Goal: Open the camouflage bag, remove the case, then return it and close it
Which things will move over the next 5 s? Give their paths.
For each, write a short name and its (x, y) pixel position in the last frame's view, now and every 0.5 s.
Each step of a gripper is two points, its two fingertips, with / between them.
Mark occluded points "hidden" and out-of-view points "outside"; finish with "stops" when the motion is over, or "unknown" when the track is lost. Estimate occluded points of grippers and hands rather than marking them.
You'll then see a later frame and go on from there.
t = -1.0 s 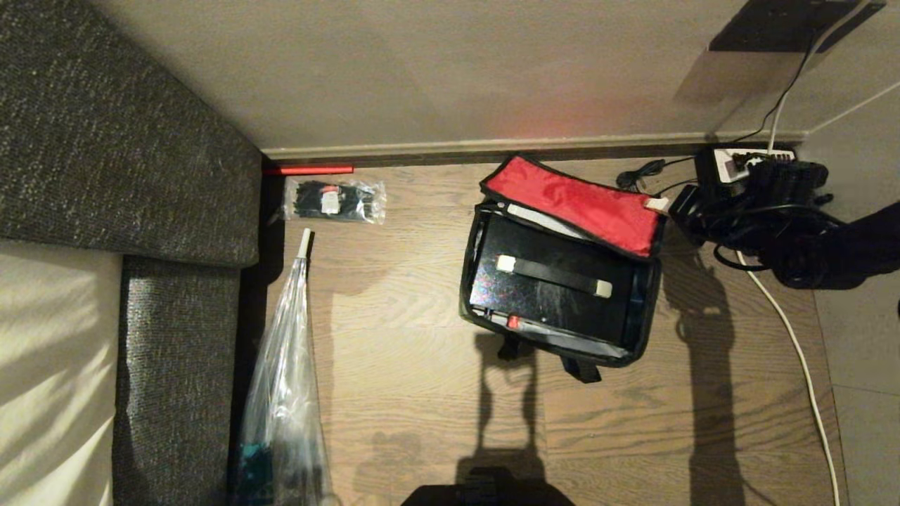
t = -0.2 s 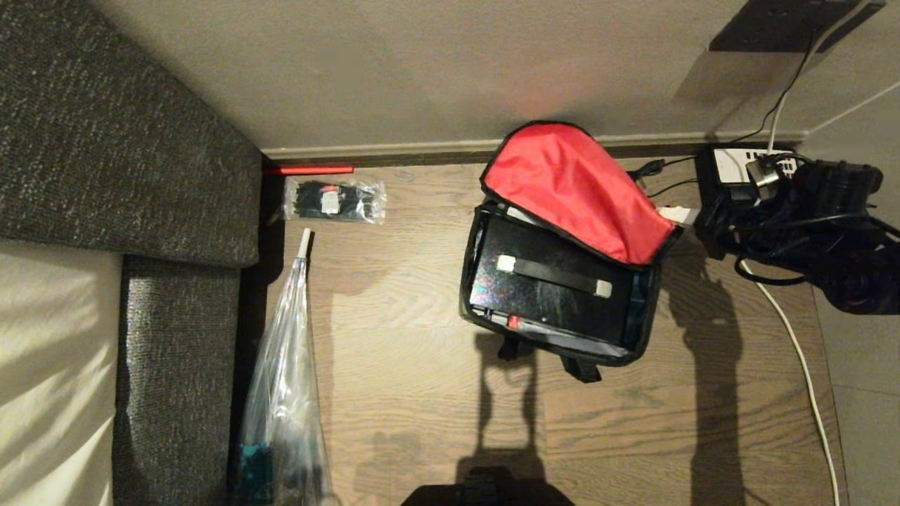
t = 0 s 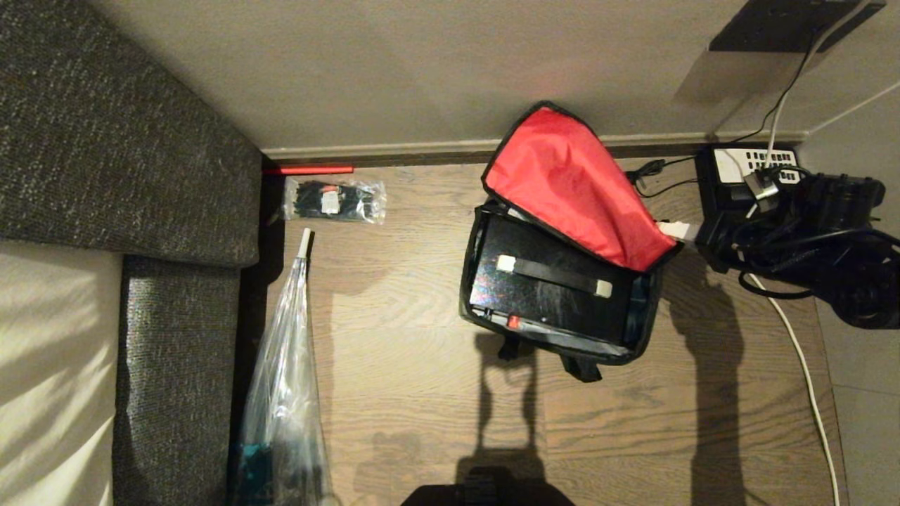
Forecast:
camouflage bag: (565, 246) (564, 245) (564, 250) (556, 280) stops
robot's right gripper: (661, 219)/(662, 220) (663, 235)/(664, 236) (664, 262)/(667, 263) (660, 330)/(677, 329) (690, 353)/(707, 347) (737, 371)/(737, 371) (831, 486)/(832, 485) outside outside stops

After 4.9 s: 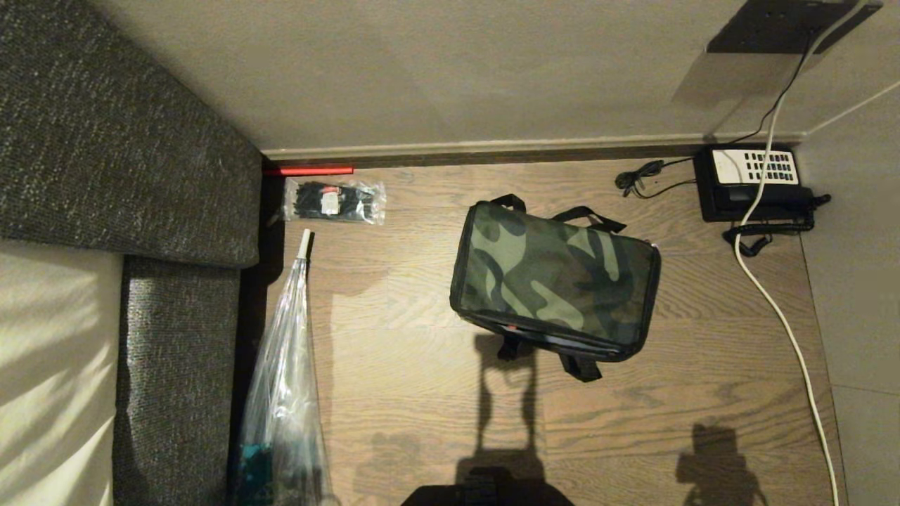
camouflage bag: (555, 282) (551, 291) (543, 309) (537, 327) (534, 345) (531, 363) (528, 382) (526, 403) (525, 421) (525, 432) (525, 433)

